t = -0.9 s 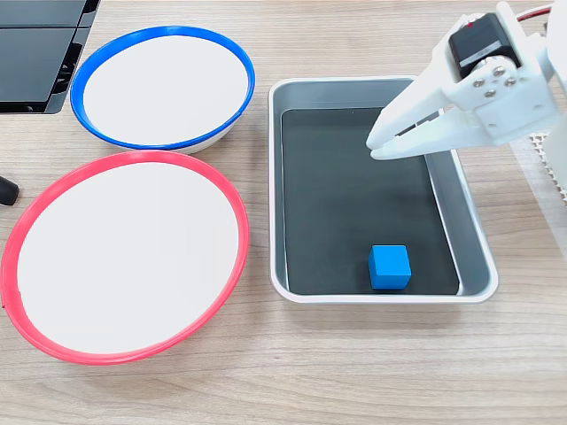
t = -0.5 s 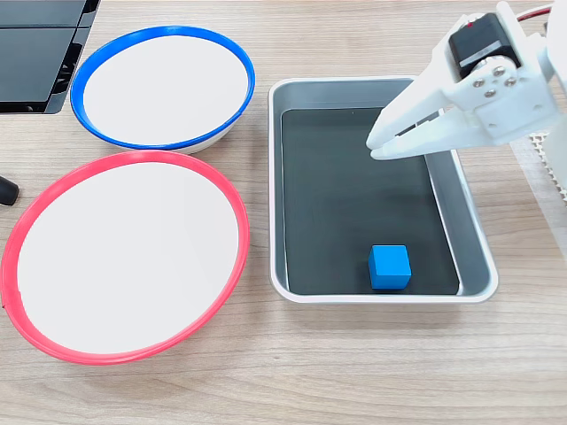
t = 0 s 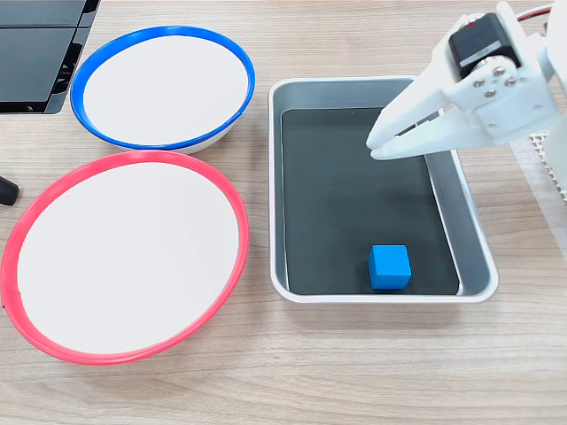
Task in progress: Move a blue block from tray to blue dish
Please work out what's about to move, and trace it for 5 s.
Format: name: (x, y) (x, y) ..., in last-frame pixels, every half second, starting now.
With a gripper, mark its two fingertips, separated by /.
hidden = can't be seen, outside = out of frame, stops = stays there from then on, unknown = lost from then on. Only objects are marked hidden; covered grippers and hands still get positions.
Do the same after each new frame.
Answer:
blue block: (390, 267) (390, 267) (390, 267) (391, 266) (394, 265) (398, 264) (345, 212) (207, 85) (174, 74) (176, 104) (168, 107)
white robot gripper: (369, 145)/(373, 156) (367, 154)/(376, 161) (365, 162)/(379, 167) (364, 176)/(384, 178) (369, 212)/(398, 212) (374, 248)/(411, 247) (321, 218)/(365, 216) (183, 88)/(230, 86) (154, 74)/(187, 85) (117, 80)/(176, 76) outside

